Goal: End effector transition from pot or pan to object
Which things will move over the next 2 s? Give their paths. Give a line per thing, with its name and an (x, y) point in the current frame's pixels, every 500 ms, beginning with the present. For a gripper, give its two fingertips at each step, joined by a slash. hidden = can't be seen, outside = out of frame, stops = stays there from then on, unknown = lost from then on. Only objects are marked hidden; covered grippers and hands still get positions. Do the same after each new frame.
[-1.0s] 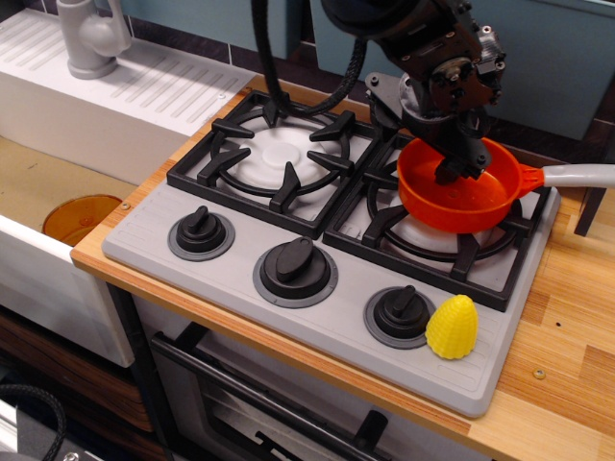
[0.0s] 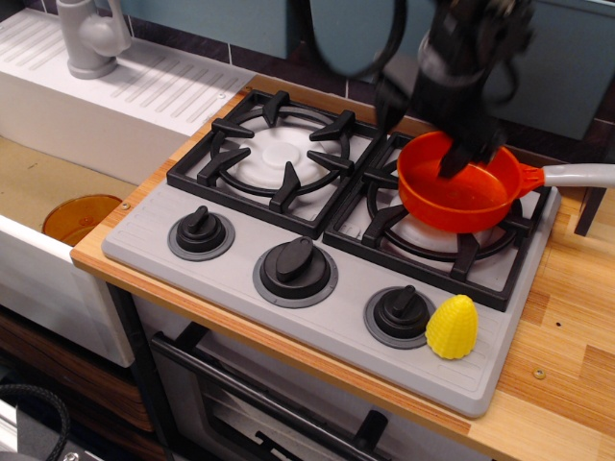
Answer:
black robot gripper: (383, 130)/(446, 173) (403, 100)/(468, 154) (422, 149)/(499, 213) (417, 217)/(498, 281) (420, 279)/(503, 344)

